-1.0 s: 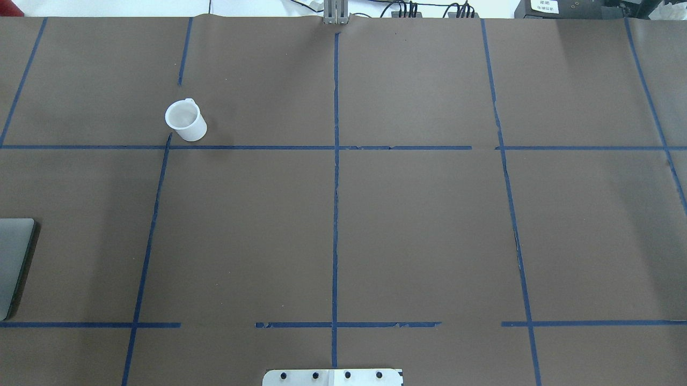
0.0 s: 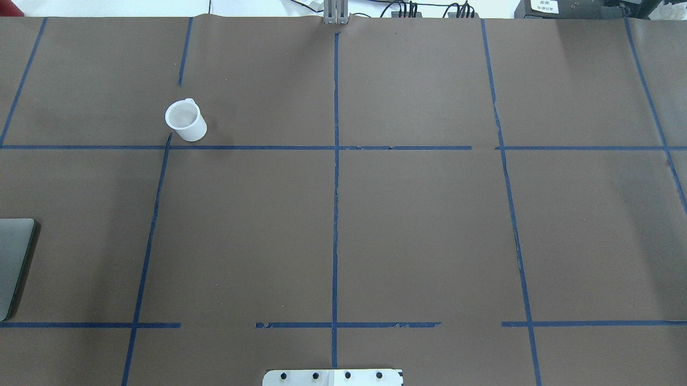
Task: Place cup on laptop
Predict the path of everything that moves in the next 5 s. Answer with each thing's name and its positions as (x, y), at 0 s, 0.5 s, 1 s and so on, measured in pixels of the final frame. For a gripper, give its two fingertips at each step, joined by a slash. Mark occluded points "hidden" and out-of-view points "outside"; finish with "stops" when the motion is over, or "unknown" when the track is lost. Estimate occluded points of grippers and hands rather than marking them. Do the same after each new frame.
white cup: (186, 119) (186, 119) (186, 119) (186, 119) (186, 119) (189, 123) (159, 126) (82, 125) hidden hidden hidden
robot's left gripper: outside outside (72, 79)/(109, 82) (160, 83)/(197, 79) (175, 103)/(210, 100) (191, 117)/(204, 116) (191, 106)/(197, 105) (125, 96)/(131, 95) (5, 147)/(12, 148) outside outside

